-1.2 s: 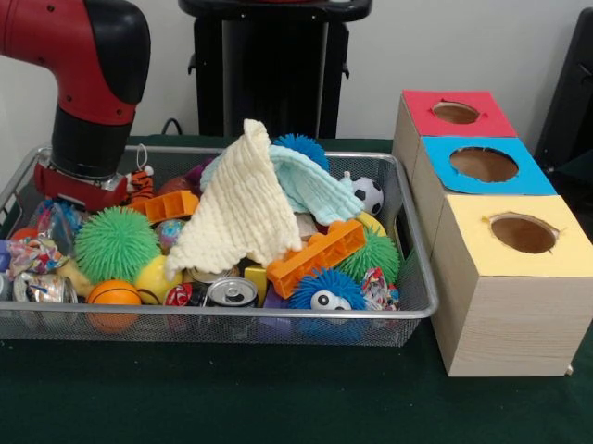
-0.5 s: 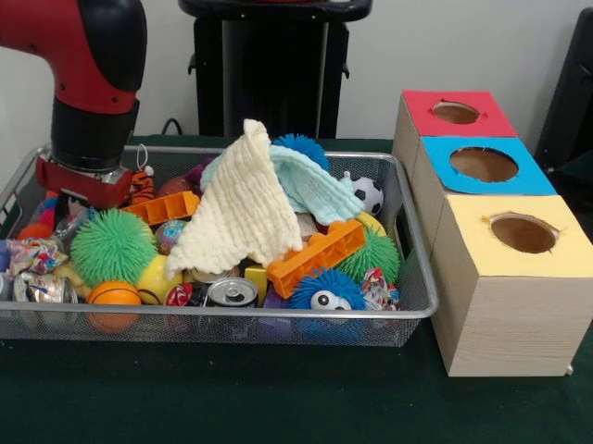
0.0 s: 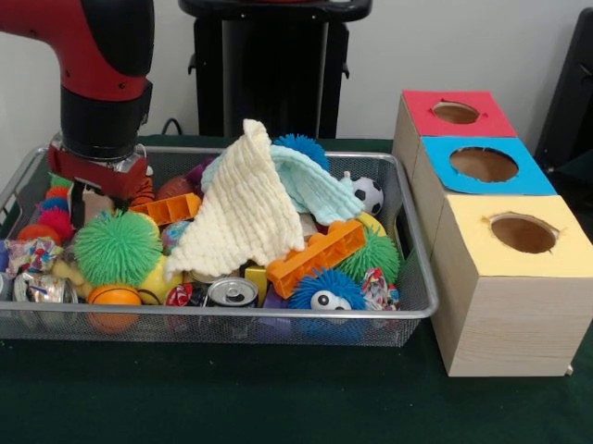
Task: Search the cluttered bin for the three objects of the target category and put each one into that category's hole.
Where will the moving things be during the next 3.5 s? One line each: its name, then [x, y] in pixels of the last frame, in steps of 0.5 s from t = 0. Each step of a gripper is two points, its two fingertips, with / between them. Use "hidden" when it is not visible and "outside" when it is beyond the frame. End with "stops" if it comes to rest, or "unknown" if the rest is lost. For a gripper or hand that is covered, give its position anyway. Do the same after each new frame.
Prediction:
green spiky ball: [117, 250] [121, 249] [108, 253] [107, 253] [106, 253] [101, 255] [91, 255] [92, 255]
yellow tennis ball: [139, 233] [140, 238] [137, 246] stops
red and black wrapper: [186, 296] [188, 296] [200, 295] stops
gripper: [105, 238]/[75, 227] [122, 243]/[91, 233] [123, 256]/[91, 246] [122, 259]/[90, 248] [120, 261]/[87, 249] [112, 259]/[88, 250] [87, 250]/[87, 250] [91, 252]/[91, 252]

